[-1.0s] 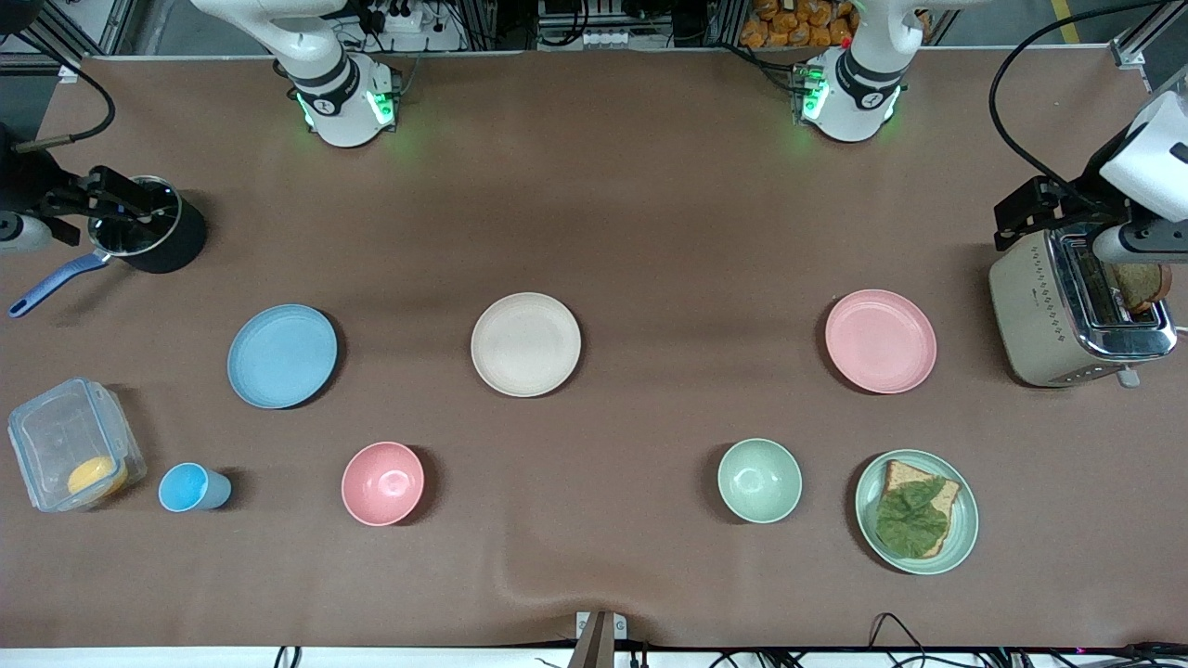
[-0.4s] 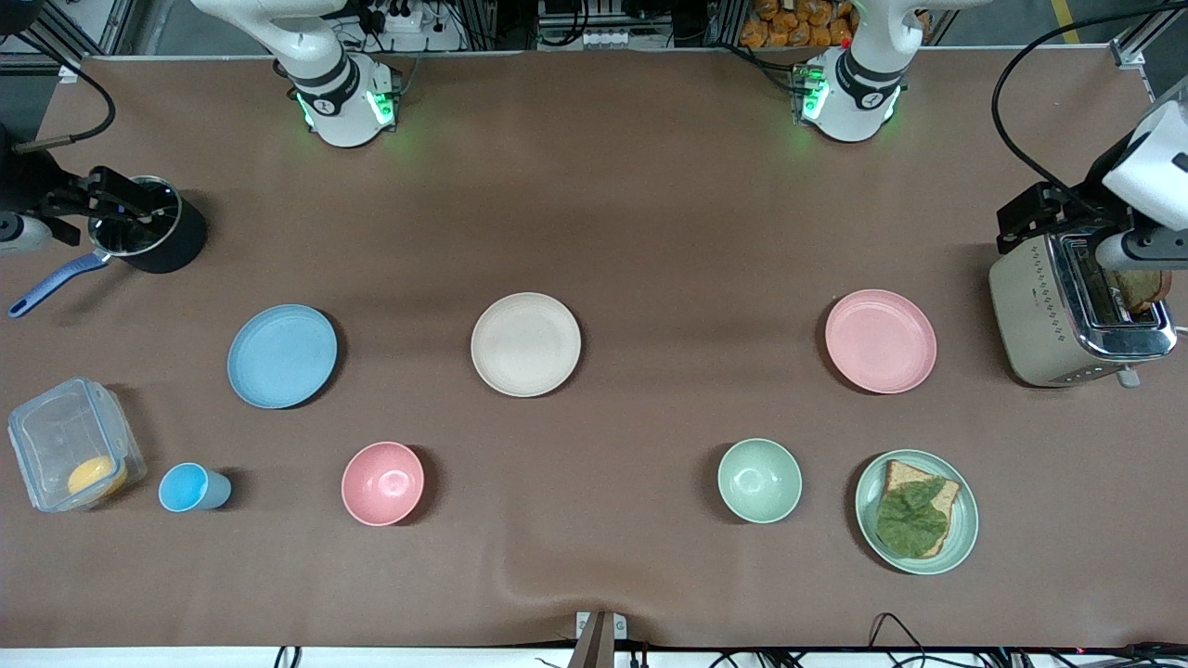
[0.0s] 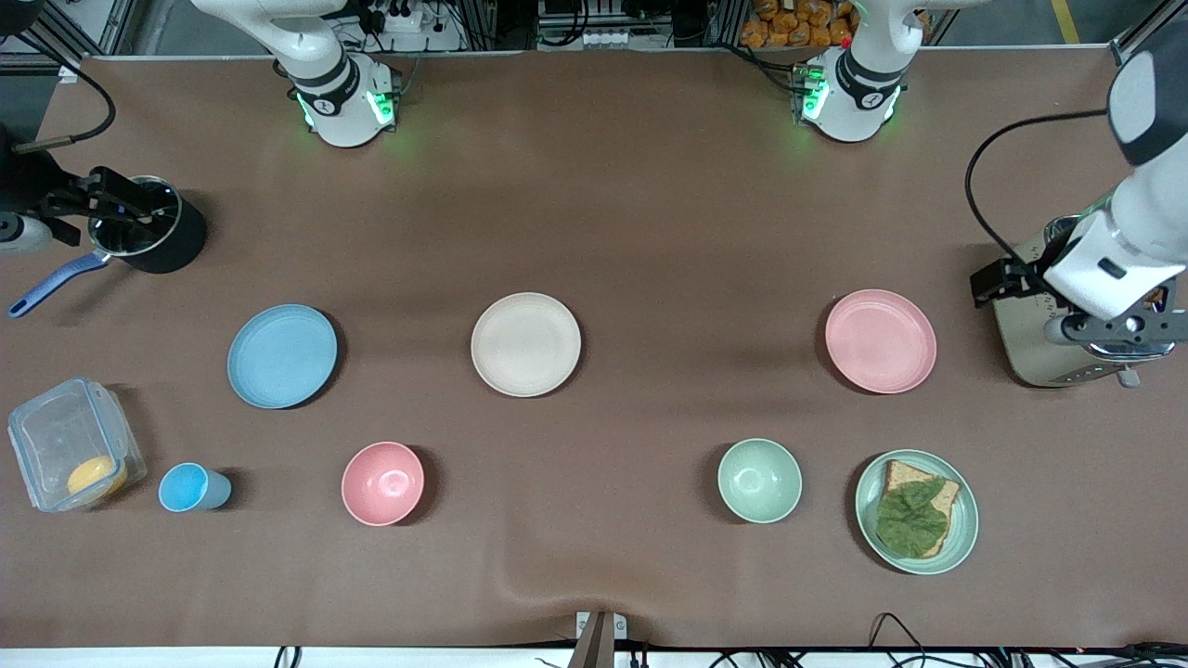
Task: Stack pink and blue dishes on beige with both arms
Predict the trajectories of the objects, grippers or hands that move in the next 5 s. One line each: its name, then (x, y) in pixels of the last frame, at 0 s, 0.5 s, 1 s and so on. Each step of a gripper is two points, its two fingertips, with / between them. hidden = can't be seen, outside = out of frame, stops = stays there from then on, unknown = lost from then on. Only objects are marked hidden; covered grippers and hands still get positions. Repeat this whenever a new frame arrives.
pink plate: (880, 341) (880, 341) (880, 341) (880, 341) (880, 341) (867, 363) (851, 387) (814, 392) (702, 362) (609, 348) (554, 334)
robot's left gripper: (981, 301)/(1056, 300) (958, 336)/(1020, 332) (925, 350)/(977, 346) (904, 358)/(950, 355) (915, 357)/(954, 355) (930, 360)/(935, 360) (913, 389)/(916, 389) (893, 400)/(896, 400) (757, 361)/(760, 361) (657, 340)/(660, 339) (630, 333)/(632, 333)
robot's right gripper: (83, 239)/(157, 229) (83, 239)/(158, 229) (94, 248)/(166, 238) (121, 290)/(185, 285) (161, 349)/(217, 348) (178, 360)/(224, 364) (204, 348)/(241, 357) (227, 348)/(240, 351) (233, 347)/(235, 348) (233, 338)/(234, 338) (229, 326)/(230, 326)

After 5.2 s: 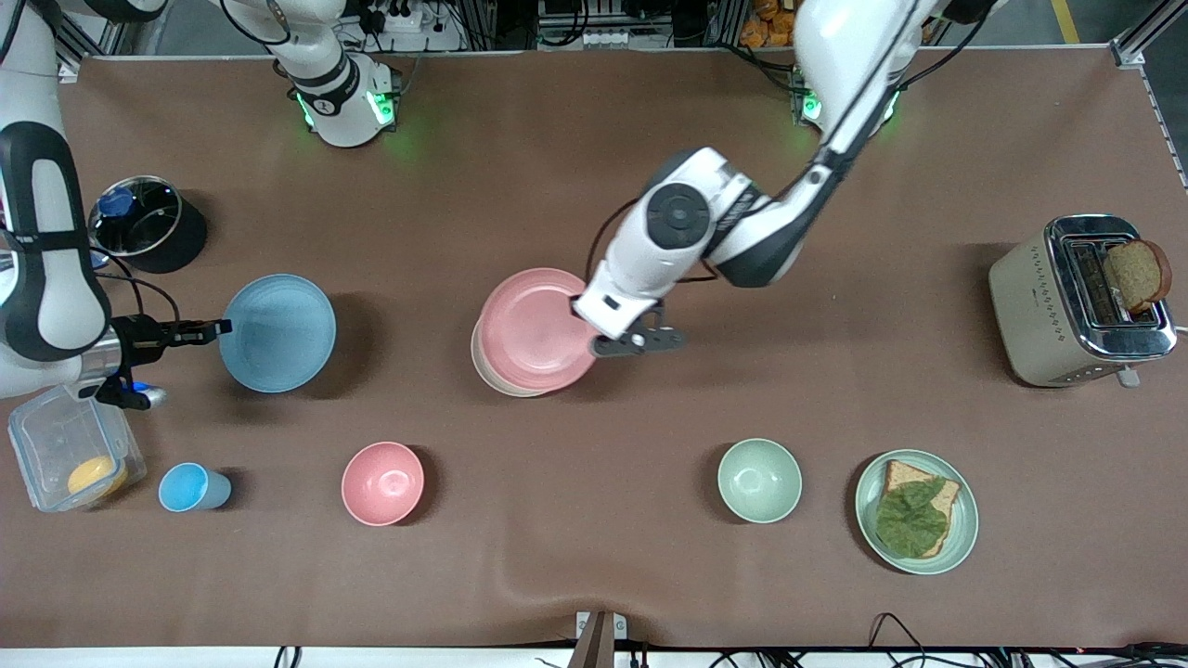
blue plate: (277, 332) (277, 331) (288, 327) (299, 322) (317, 317) (372, 322) (450, 334) (511, 330) (523, 337) stops
robot's left gripper: (599, 322)/(602, 322) (566, 321)/(569, 320) (573, 327)/(576, 327) (573, 331)/(578, 330) (574, 361)/(618, 355) (797, 328)/(867, 323) (941, 267)/(1021, 262) (990, 260)/(1070, 251) (1006, 251)/(1085, 240) (997, 249)/(1077, 241) (996, 247)/(1077, 241)
robot's right gripper: (228, 325)/(229, 325) (223, 325)/(224, 325) (234, 323)/(236, 323) (246, 320)/(248, 320) (257, 319)/(259, 318) (309, 320)/(310, 319) (391, 334)/(392, 334) (459, 333)/(461, 332) (468, 336)/(472, 335) (442, 352)/(481, 343) (299, 336)/(360, 324)

